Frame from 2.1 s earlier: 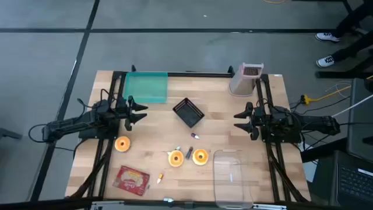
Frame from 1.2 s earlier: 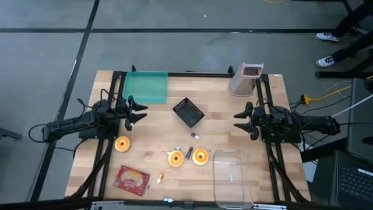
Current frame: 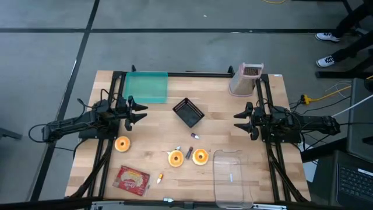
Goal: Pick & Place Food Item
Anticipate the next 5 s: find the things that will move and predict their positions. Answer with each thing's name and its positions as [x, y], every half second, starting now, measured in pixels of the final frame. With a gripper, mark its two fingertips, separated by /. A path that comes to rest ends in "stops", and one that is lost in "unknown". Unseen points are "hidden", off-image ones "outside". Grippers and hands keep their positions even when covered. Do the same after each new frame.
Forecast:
robot's left gripper: [148, 109]/[148, 114] [148, 108]/[148, 115] [148, 105]/[148, 111] [138, 94]/[135, 97] [134, 96]/[133, 102] [135, 128]/[132, 135] [130, 155]/[127, 162] [124, 165]/[124, 171] [117, 165]/[120, 170] [124, 170]/[127, 174] [117, 164]/[121, 168]

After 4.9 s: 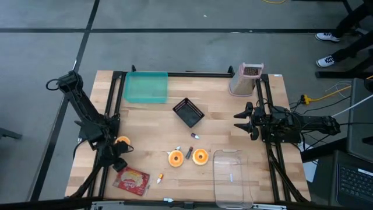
red food box: [132, 180] [132, 180] [132, 180] [132, 180] [132, 181] [135, 181] [149, 174] [163, 151] [169, 116] [163, 88] [154, 85]
toy donut: [176, 158] [176, 158] [176, 158] [176, 158] [176, 158] [176, 158] [176, 158] [180, 151] stops
small orange bottle with white cap: [160, 178] [160, 178] [160, 178] [160, 178] [160, 178] [160, 178] hidden [149, 167] [139, 164] stops
small dark bottle with white cap: [177, 150] [177, 150] [177, 150] [177, 150] [177, 150] [177, 150] [177, 150] [183, 142] stops
robot's left gripper: [118, 165]/[122, 169] [117, 165]/[120, 169] [125, 164]/[128, 167] [120, 164]/[124, 168] [120, 168]/[124, 172] [128, 174]/[128, 174] [146, 170]/[146, 170] [157, 145]/[157, 145] [166, 111]/[166, 111] [160, 82]/[160, 82] [152, 81]/[152, 81]

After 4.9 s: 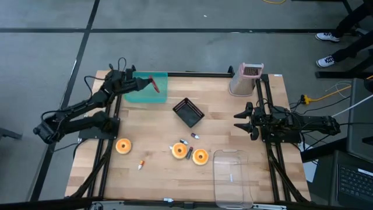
robot's left gripper: [153, 80]/[153, 80] [153, 83]/[153, 83] [158, 80]/[158, 80] [151, 78]/[151, 78] [148, 87]/[148, 87] [146, 80]/[147, 80] [144, 67]/[145, 68] [136, 66]/[138, 73] [131, 78]/[133, 84] [162, 90]/[164, 97] [169, 71]/[174, 78]
robot's right gripper: [234, 124]/[233, 117] [234, 124]/[233, 117] [234, 124]/[233, 117] [234, 124]/[233, 117] [234, 124]/[233, 117] [234, 124]/[233, 117] [234, 124]/[233, 117] [234, 124]/[233, 117] [234, 124]/[233, 117] [234, 124]/[233, 116] [254, 100]/[252, 93]

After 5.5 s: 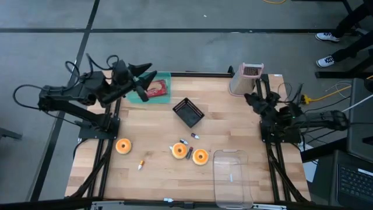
toy donut: [123, 146] [123, 146] [123, 146] [123, 146] [123, 146] [123, 146] [123, 146] hidden [138, 157] stops
robot's left gripper: [151, 63]/[156, 70] [142, 67]/[147, 74] [129, 111]/[133, 118] [131, 142]/[132, 149] [124, 141]/[125, 149] [129, 149]/[130, 155] [122, 149]/[125, 155] [125, 151]/[129, 157] [139, 157]/[139, 157] [149, 142]/[150, 142] [140, 147]/[139, 155]
robot's right gripper: [247, 97]/[243, 94] [215, 93]/[213, 87] [195, 87]/[197, 80] [196, 86]/[199, 79] [202, 88]/[207, 81] [200, 89]/[205, 82] [199, 90]/[205, 83] [199, 92]/[204, 85] [198, 93]/[203, 85] stops

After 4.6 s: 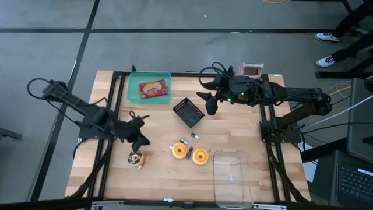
toy donut: [136, 159] [136, 159] [136, 159] [136, 159] [143, 155] [166, 118] [187, 110] [188, 109] [186, 111] stops
robot's left gripper: [149, 142]/[150, 144] [138, 147]/[137, 155] [137, 147]/[135, 156] [138, 149]/[136, 157] [144, 151]/[144, 152] [167, 115]/[167, 116] [186, 108]/[186, 109] [188, 106]/[188, 107] [186, 108]/[186, 109] [188, 106]/[187, 111] [204, 87]/[204, 93]
robot's right gripper: [197, 93]/[201, 85] [196, 94]/[201, 86] [197, 93]/[201, 85] [196, 93]/[201, 85] [195, 91]/[200, 83] [193, 82]/[197, 74] [207, 67]/[210, 58] [208, 68]/[211, 60] stops

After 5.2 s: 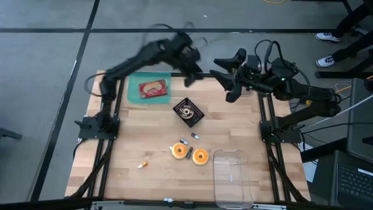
toy donut: [180, 151] [180, 151] [180, 151] [180, 151] [180, 151] [180, 151] [179, 151] [178, 151] [180, 150] [185, 144] [187, 136]
small dark bottle with white cap: [173, 149] [173, 149] [173, 149] [173, 149] hidden hidden hidden hidden hidden hidden [165, 156]
robot's left gripper: [201, 73]/[202, 79] [176, 81]/[177, 88] [171, 104]/[173, 109] [174, 119]/[177, 124] [173, 128]/[174, 135] [179, 146]/[176, 153] [182, 152]/[178, 159] [178, 151]/[174, 157] [175, 153]/[171, 159] [184, 150]/[184, 150] [190, 129]/[190, 130]
robot's right gripper: [210, 70]/[213, 60] [211, 73]/[213, 62] [198, 107]/[199, 98] [204, 102]/[205, 101] [204, 101]/[204, 100] [203, 103]/[204, 101] [202, 107]/[202, 105] [202, 107]/[202, 105] [202, 107]/[202, 105] [202, 105]/[202, 103] [217, 95]/[213, 91]

